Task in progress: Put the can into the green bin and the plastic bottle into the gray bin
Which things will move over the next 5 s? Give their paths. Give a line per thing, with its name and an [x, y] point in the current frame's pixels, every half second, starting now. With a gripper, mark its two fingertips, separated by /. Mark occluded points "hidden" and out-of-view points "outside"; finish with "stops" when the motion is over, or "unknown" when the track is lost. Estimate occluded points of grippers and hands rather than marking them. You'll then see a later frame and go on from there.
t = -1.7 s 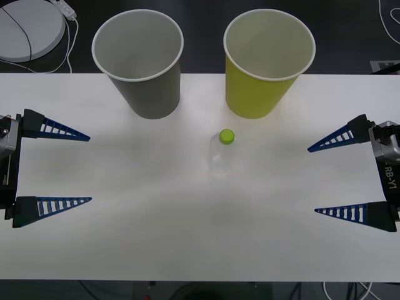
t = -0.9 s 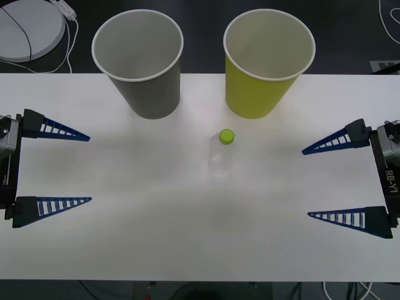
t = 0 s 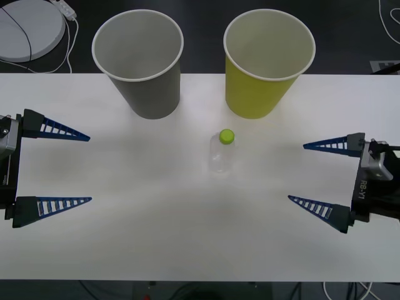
robot's right gripper: [292, 197]/[305, 149] [285, 193]/[303, 153] [268, 182]/[291, 147] [245, 177]/[269, 143] [237, 175]/[260, 141] [229, 170]/[252, 137] [219, 168]/[242, 135] [211, 163]/[234, 130] [208, 162]/[230, 130] [202, 163]/[224, 131] [202, 160]/[219, 135]

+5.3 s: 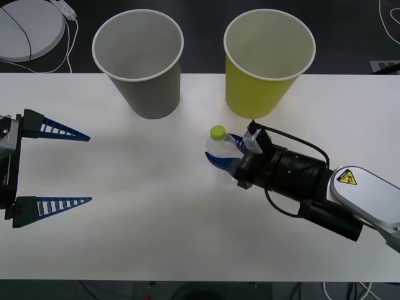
clear plastic bottle with green cap: [223, 157] [226, 153] [229, 148] [233, 144] [246, 139] [257, 132] [262, 126] [267, 119] [269, 116] [271, 113] [273, 108]
robot's right gripper: [208, 151]/[214, 142] [212, 147]/[215, 143] [215, 142]/[218, 138] [221, 136]/[224, 132] [235, 130]/[238, 126] [246, 123]/[249, 119] [249, 117]/[252, 113] [255, 110]/[258, 105] [260, 109]/[263, 105] [258, 106]/[261, 102] [259, 96]/[262, 92]

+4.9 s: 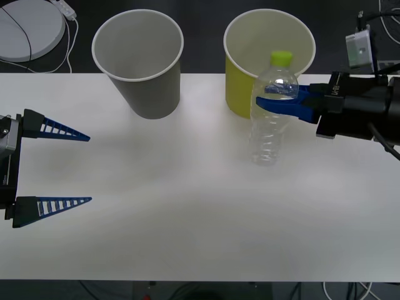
clear plastic bottle with green cap: [273, 109] [273, 97] [274, 85] [278, 70] [254, 34] [223, 9] [195, 5] [179, 8] [169, 8] [157, 5] [145, 3]
robot's right gripper: [259, 97]/[262, 94] [261, 86]/[263, 83] [257, 73]/[259, 70] [259, 60]/[262, 57] [233, 1]/outside outside outside outside outside outside outside

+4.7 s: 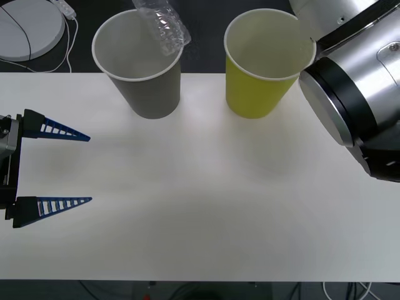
clear plastic bottle with green cap: [151, 3] [139, 3] [133, 3] [132, 6] [133, 44] [135, 66] stops
robot's right gripper: outside outside outside outside outside [101, 3]/outside [141, 7]/outside [173, 20]/outside [187, 52]/[213, 19] [198, 92]/[219, 54] [212, 131]/[227, 85]

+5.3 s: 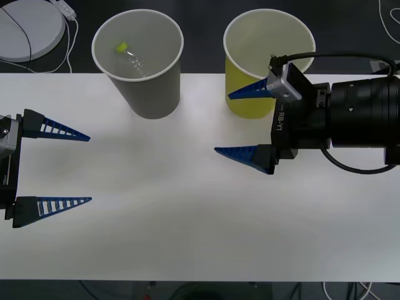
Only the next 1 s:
robot's right gripper: [218, 149]/[229, 100] [232, 176]/[237, 123] [240, 193]/[242, 138]

